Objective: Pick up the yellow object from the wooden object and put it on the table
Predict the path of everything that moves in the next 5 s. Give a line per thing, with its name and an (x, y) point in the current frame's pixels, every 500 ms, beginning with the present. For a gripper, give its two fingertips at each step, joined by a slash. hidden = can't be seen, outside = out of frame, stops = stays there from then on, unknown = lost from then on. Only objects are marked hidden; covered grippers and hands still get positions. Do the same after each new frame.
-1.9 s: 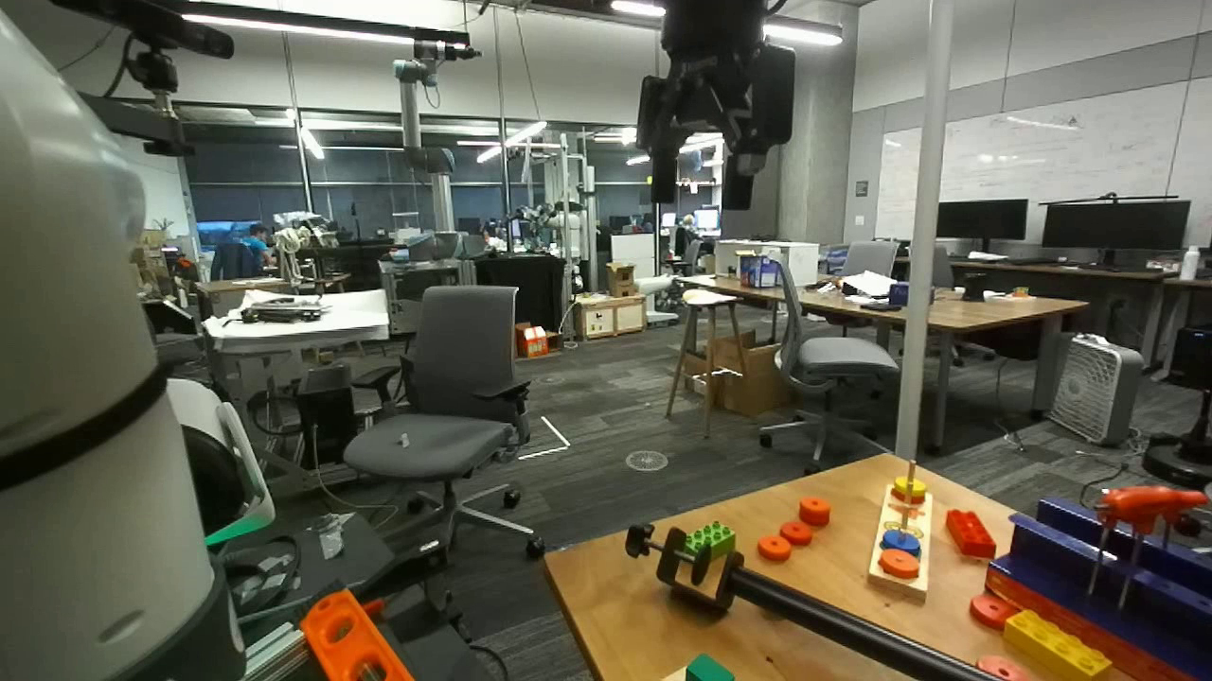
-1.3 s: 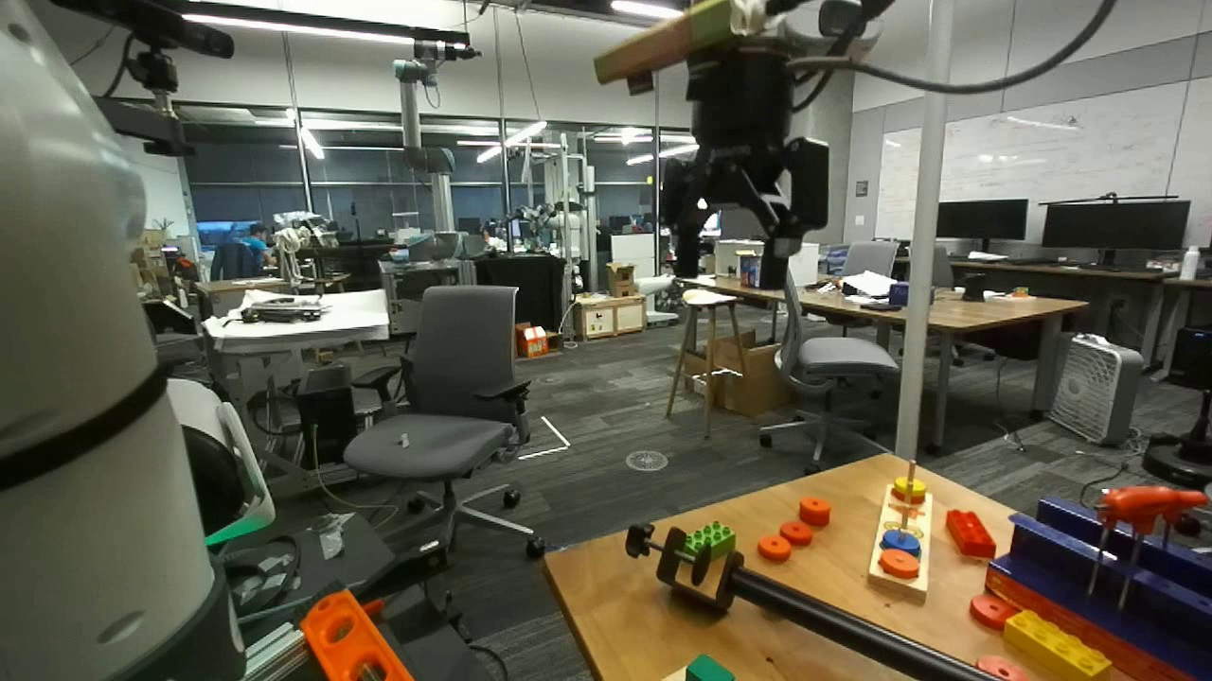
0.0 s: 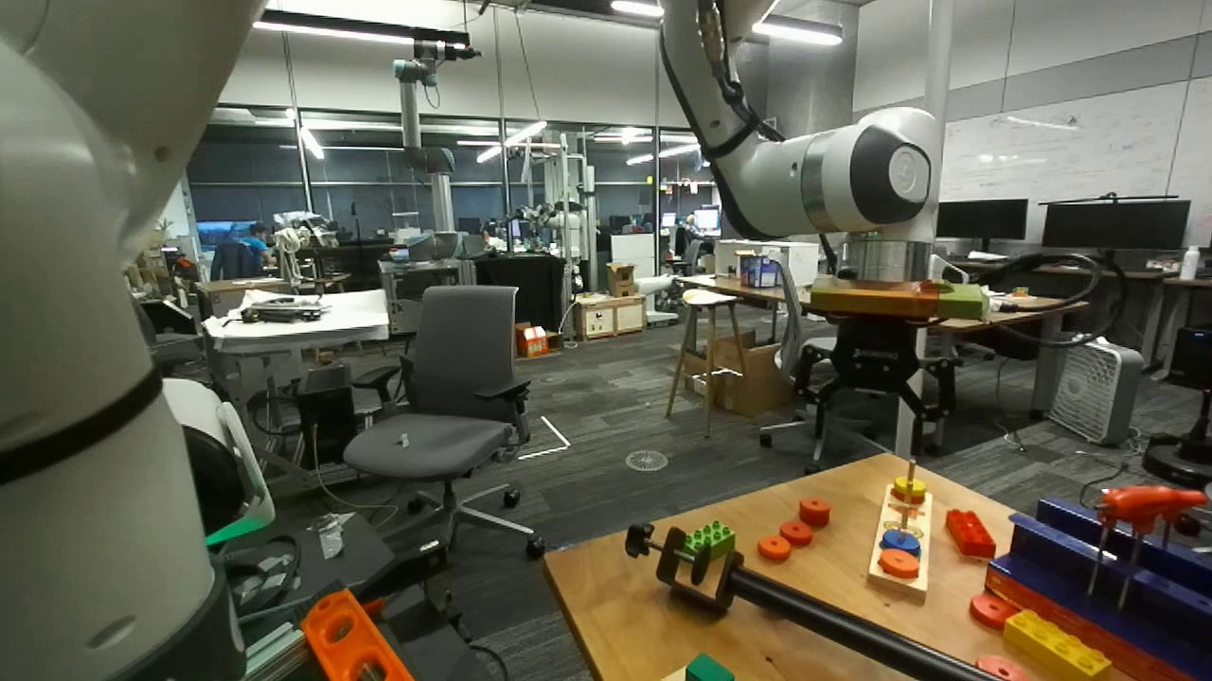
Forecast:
yellow ring: (909, 490) (909, 490) (907, 488) (907, 488) (907, 488) (905, 486) (900, 485) (892, 484) (880, 483) (879, 471) (878, 447)
gripper: (911, 454)/(822, 439) (921, 489)/(838, 472) (909, 515)/(833, 494) (914, 494)/(841, 476) (924, 489)/(851, 472) (922, 495)/(851, 479) (916, 487)/(847, 474) (913, 485)/(851, 473) (897, 488)/(865, 482) (897, 480)/(866, 475) (894, 456)/(864, 452)

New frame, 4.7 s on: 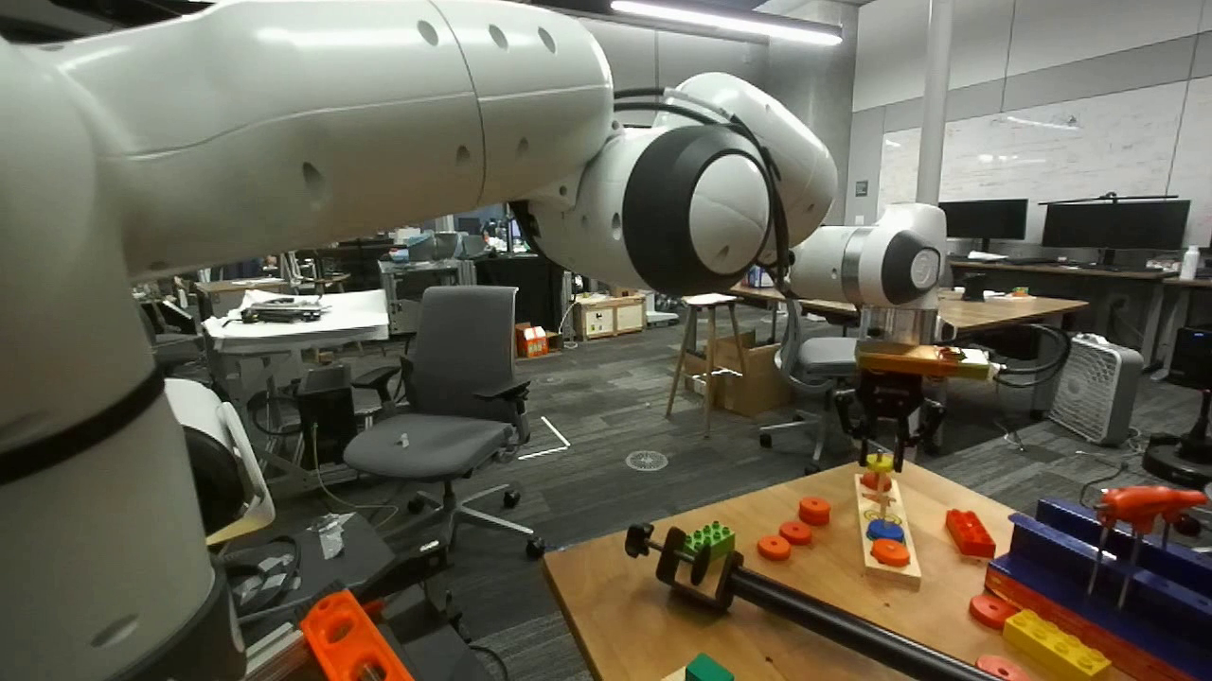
yellow ring: (879, 462) (877, 435) (912, 398) (973, 363) (990, 362) (1000, 383) (1038, 446) (1061, 555) hidden hidden hidden
gripper: (896, 470)/(865, 465) (893, 440)/(863, 438) (926, 403)/(894, 403) (998, 365)/(960, 367) (1012, 366)/(971, 366) (1024, 391)/(982, 382) (1066, 462)/(1020, 446) (1092, 575)/(1038, 546) outside outside outside

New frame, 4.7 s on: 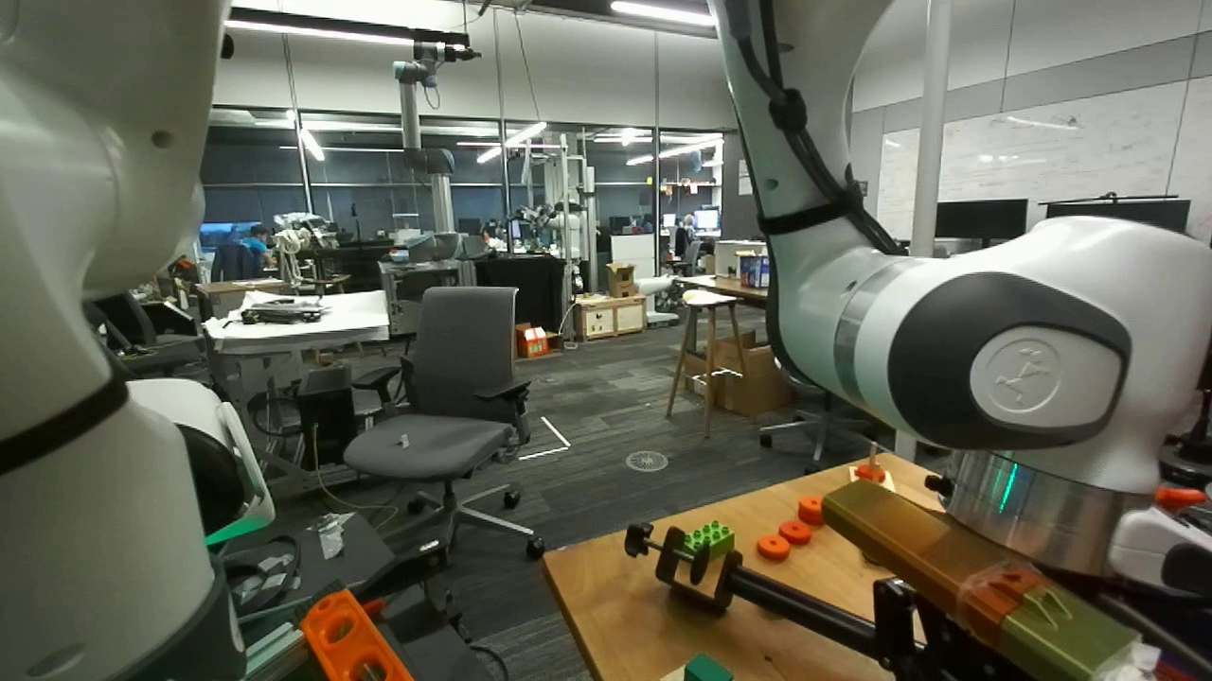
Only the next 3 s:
gripper: outside outside outside (963, 599)/(846, 524) (814, 397)/(718, 363) (741, 232)/(626, 232) (765, 192)/(632, 208)

